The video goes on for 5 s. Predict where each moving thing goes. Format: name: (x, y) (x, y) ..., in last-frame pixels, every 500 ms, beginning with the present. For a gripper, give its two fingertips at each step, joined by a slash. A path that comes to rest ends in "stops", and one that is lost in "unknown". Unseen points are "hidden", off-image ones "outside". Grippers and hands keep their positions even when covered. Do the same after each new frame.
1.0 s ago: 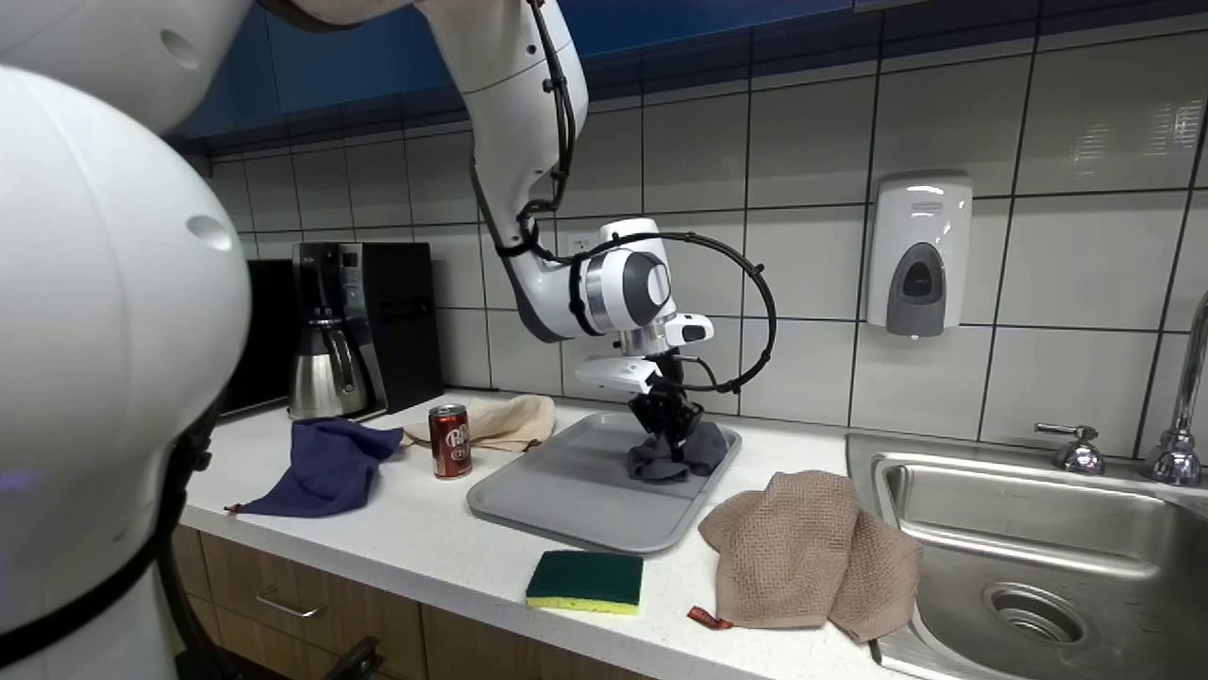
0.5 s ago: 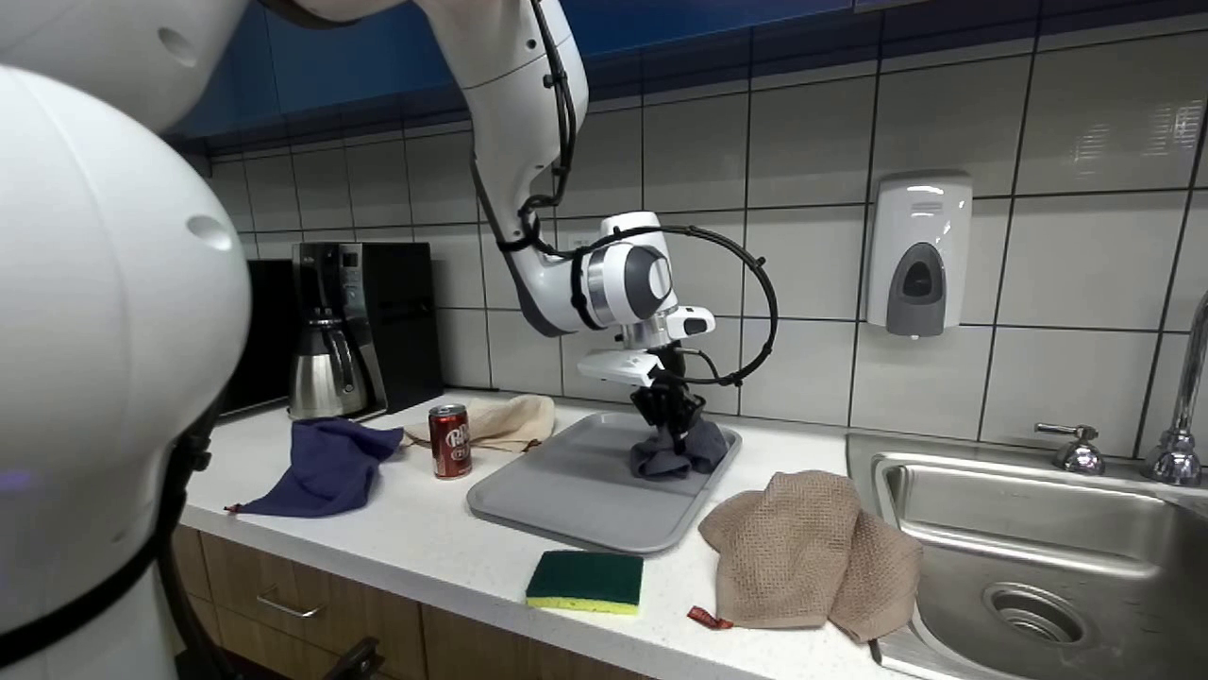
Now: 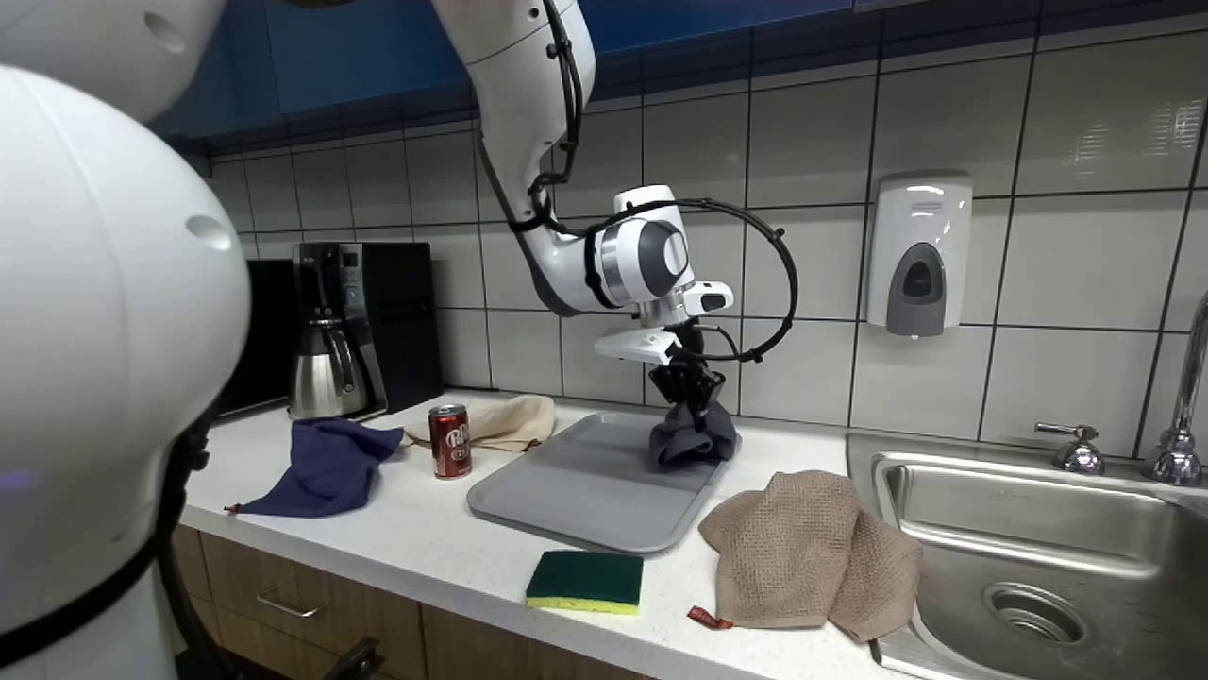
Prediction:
dark grey-blue cloth: (693, 436) (720, 428) (748, 420) (779, 417) (817, 415) (838, 415) (826, 420) (817, 430) (816, 452) (808, 463) (810, 468)
gripper: (700, 430)/(695, 429) (732, 417)/(727, 416) (764, 413)/(759, 412) (798, 409)/(792, 408) (829, 406)/(824, 404) (845, 402)/(839, 401) (829, 402)/(824, 400) (822, 421)/(817, 419) (823, 447)/(817, 445) (817, 462)/(810, 460) (829, 456)/(796, 448)

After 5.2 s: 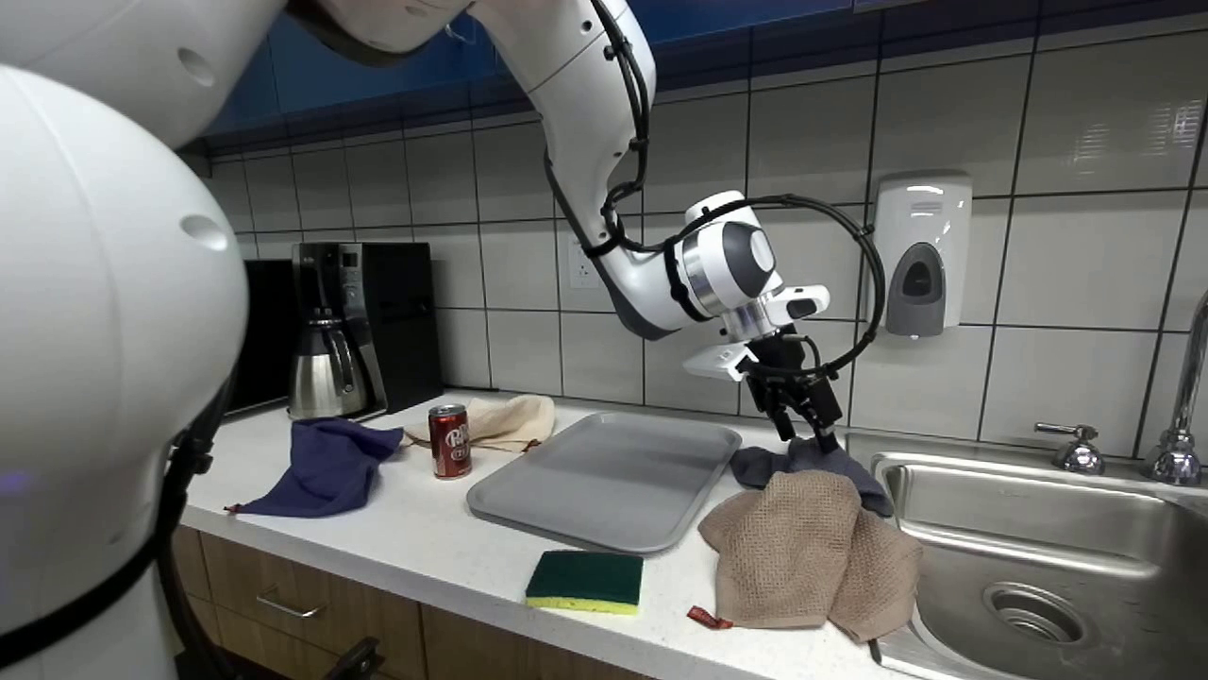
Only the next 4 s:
gripper: (832, 451)/(790, 441) (824, 437)/(780, 427) (792, 426)/(749, 416) (757, 416)/(713, 407) (732, 400)/(685, 392) (707, 384)/(657, 379) (671, 372)/(619, 368) (635, 364)/(581, 358) (622, 357)/(566, 352)

